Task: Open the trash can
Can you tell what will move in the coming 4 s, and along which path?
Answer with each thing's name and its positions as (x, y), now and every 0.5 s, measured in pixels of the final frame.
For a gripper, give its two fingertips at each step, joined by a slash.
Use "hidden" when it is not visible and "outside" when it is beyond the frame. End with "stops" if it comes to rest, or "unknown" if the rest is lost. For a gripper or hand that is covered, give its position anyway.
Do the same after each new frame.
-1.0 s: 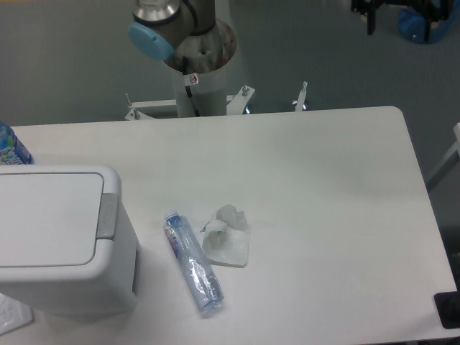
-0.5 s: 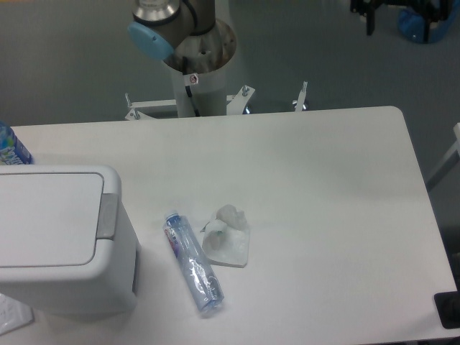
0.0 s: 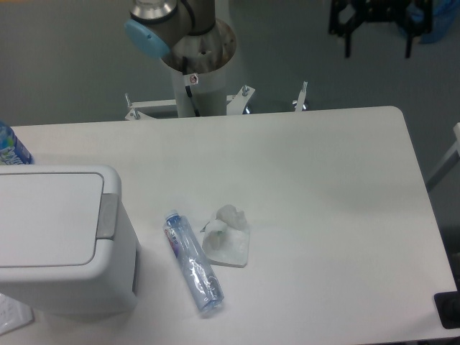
gripper: (414, 49)/(357, 51) (336, 90)/(281, 94) (264, 155)/(207, 155) (210, 207)/(153, 208) (177, 217)/(119, 216) (169, 220)/(112, 218) (170, 220)/(114, 219) stops

